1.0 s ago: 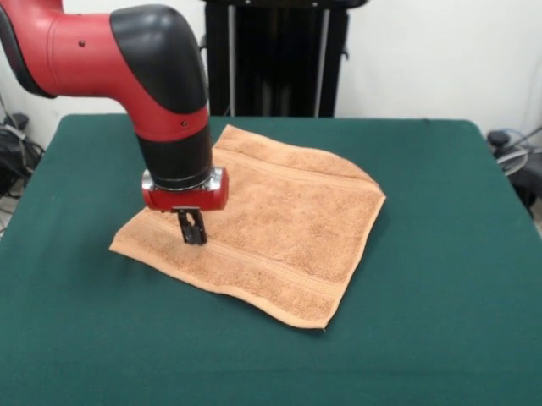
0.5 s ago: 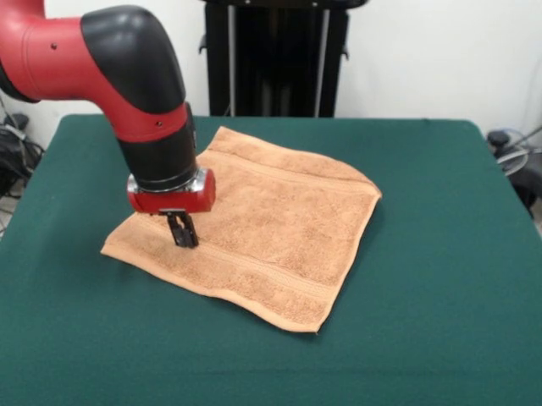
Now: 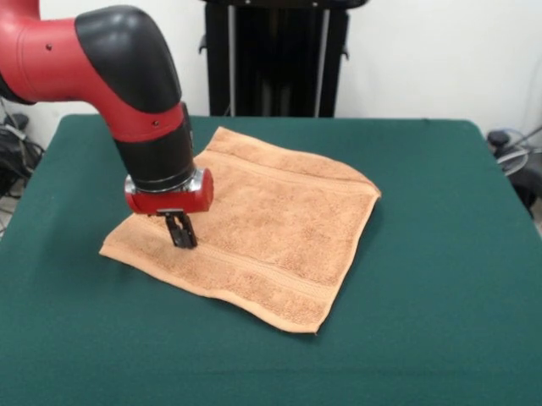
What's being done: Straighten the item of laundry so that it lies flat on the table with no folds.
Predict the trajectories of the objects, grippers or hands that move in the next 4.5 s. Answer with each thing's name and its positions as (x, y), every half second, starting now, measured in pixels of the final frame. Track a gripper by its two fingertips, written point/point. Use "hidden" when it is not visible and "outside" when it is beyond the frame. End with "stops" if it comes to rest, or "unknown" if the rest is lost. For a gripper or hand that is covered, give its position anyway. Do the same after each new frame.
gripper: (188, 246)/(188, 246) (188, 246)/(188, 246) (187, 247)/(187, 247) (186, 247)/(186, 247) (185, 247)/(185, 247) (172, 245)/(172, 245) (135, 248)/(135, 248) (135, 232)/(135, 232) (211, 199)/(211, 199) (250, 191)/(250, 191)

